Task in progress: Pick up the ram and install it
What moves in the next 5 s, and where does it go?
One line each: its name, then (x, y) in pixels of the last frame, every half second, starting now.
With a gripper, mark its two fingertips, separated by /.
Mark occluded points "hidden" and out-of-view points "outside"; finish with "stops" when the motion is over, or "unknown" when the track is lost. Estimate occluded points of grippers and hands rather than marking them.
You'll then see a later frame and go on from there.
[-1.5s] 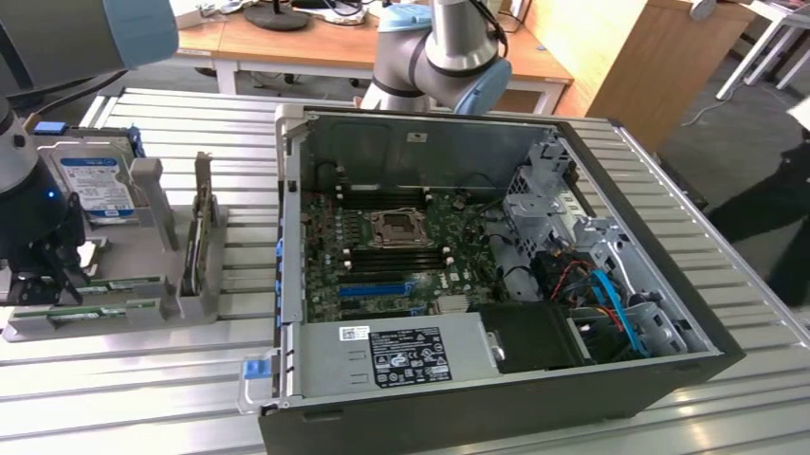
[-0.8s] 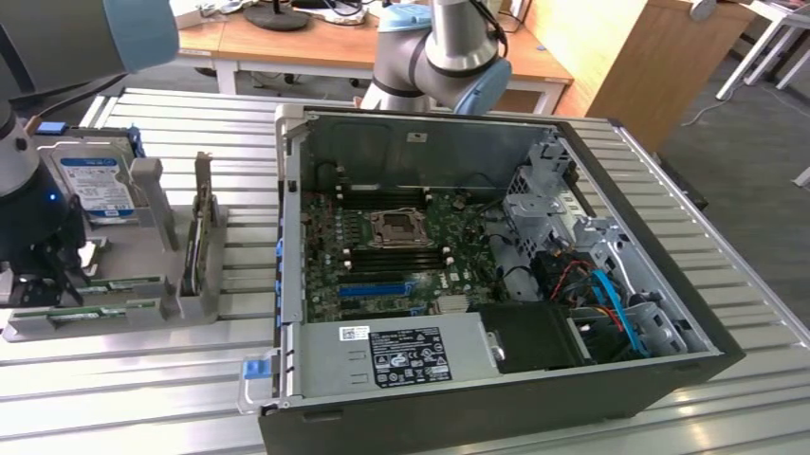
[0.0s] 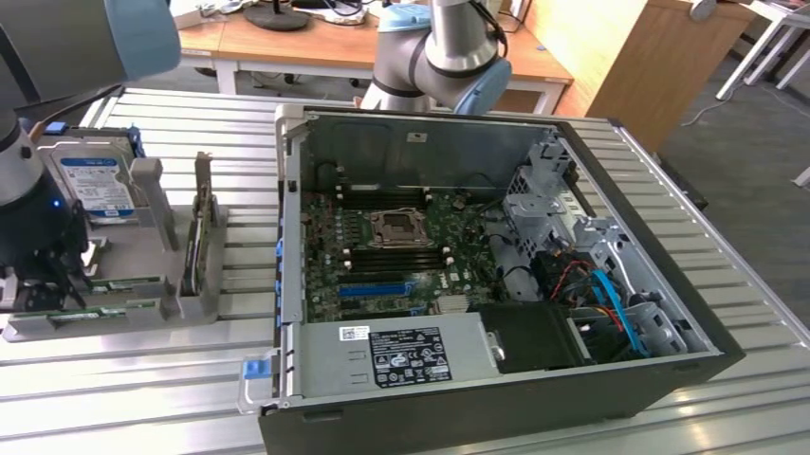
black robot gripper: (78, 308)/(87, 287) (79, 310)/(88, 288) (80, 312)/(89, 290) (81, 313)/(90, 292) (82, 315)/(91, 293) (84, 315)/(92, 294) (85, 316)/(94, 294) (87, 316)/(95, 294) (91, 317)/(99, 295) stops

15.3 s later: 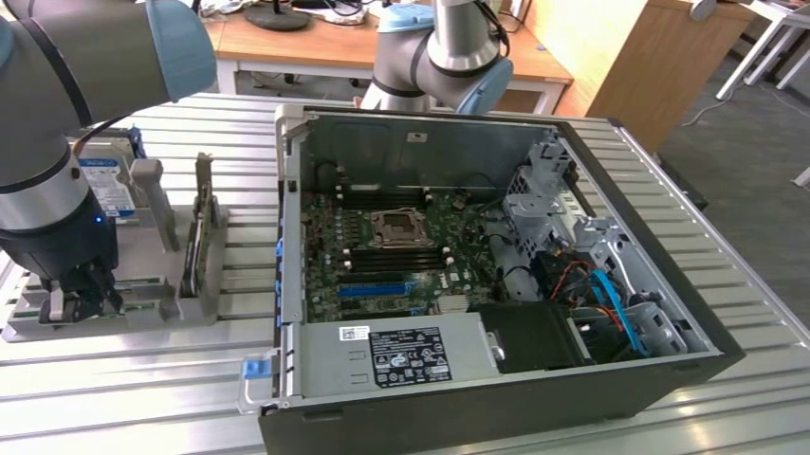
green RAM stick: (85, 315) (85, 315) (84, 313) (84, 310) (81, 304) (78, 299) (75, 294) (69, 287) (62, 278) (54, 266) (45, 252)
black robot gripper: (109, 311)/(111, 306) (109, 311)/(111, 306) (107, 309)/(110, 304) (105, 306)/(108, 301) (102, 301)/(104, 296) (98, 295)/(101, 290) (95, 290)/(97, 285) (90, 282)/(92, 277) (84, 273)/(86, 268) (75, 262)/(78, 257) (67, 248)/(69, 243)

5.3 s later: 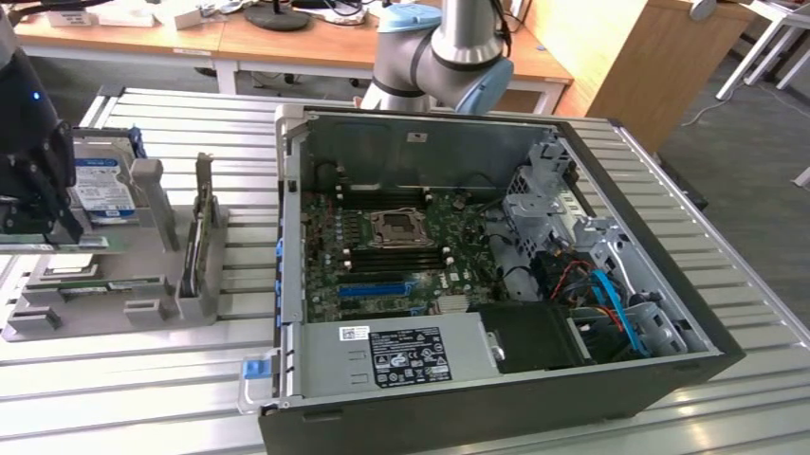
green RAM stick: (41, 244) (33, 233) (27, 223) (23, 215) (19, 207) (14, 199) (10, 191) (7, 185) (5, 178) (3, 173) (5, 171)
black robot gripper: (62, 240)/(65, 235) (54, 229)/(57, 224) (47, 219)/(50, 214) (43, 211)/(45, 206) (38, 202)/(40, 197) (33, 194)/(35, 189) (28, 186)/(30, 181) (24, 179)/(27, 174) (21, 172)/(23, 167) (18, 167)/(21, 161) (21, 165)/(23, 160)

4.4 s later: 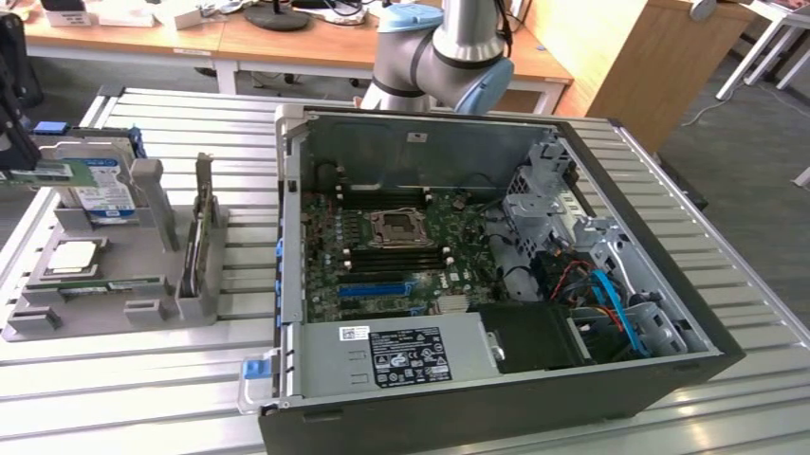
green RAM stick: (3, 173) (5, 171) (7, 170) (9, 168) (11, 166) (20, 166) (35, 166) (51, 166) (69, 166) (86, 166) (103, 166)
black robot gripper: (18, 167)/(20, 162) (20, 165)/(23, 160) (22, 163)/(25, 158) (25, 162)/(27, 157) (27, 160)/(29, 155) (39, 160)/(41, 155) (56, 160)/(59, 155) (75, 161)/(77, 156) (94, 161)/(96, 156) (113, 161)/(115, 156) (133, 162)/(134, 157)

